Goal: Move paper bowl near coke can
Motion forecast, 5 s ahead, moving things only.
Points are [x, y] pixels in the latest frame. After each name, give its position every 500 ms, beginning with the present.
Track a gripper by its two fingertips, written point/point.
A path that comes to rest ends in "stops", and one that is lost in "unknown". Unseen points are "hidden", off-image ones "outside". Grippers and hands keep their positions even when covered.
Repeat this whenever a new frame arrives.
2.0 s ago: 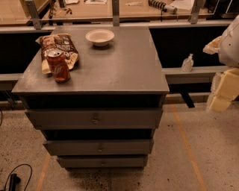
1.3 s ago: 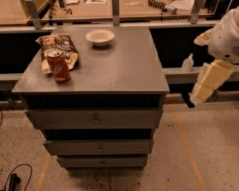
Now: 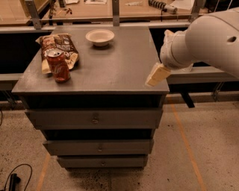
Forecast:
robot gripper: [166, 32]/[147, 85] [167, 25]/[145, 79] [163, 16]/[139, 69] [151, 4]/[132, 59] [147, 1]/[137, 53] [147, 2]/[139, 53] [137, 7]/[131, 55] [125, 10]/[123, 56] [120, 9]/[120, 54] [115, 8]/[117, 51] [111, 7]/[114, 48]

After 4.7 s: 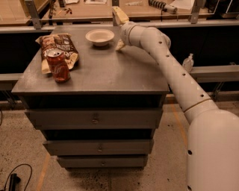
white paper bowl: [100, 38] [100, 38] [100, 38] [99, 37] [97, 35] [100, 33] [108, 32] [110, 40] [107, 46] [101, 51] [93, 60]
robot gripper: [114, 7]/[116, 50] [109, 8]/[112, 48] [104, 16]/[108, 46] [102, 29]/[104, 43] [104, 33]/[104, 39] [107, 32]/[107, 38] [115, 30]/[116, 36] [117, 39]/[119, 46] [113, 44]/[116, 50] [108, 48]/[111, 55] [99, 57]/[102, 65]

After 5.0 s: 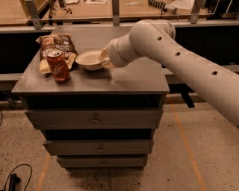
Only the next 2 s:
white paper bowl: [93, 60] [91, 63] [89, 66] [87, 68] [87, 68]
robot gripper: [99, 57]/[102, 65] [95, 57]/[101, 70] [91, 58]/[99, 75] [93, 52]/[104, 81] [105, 34]/[121, 87]

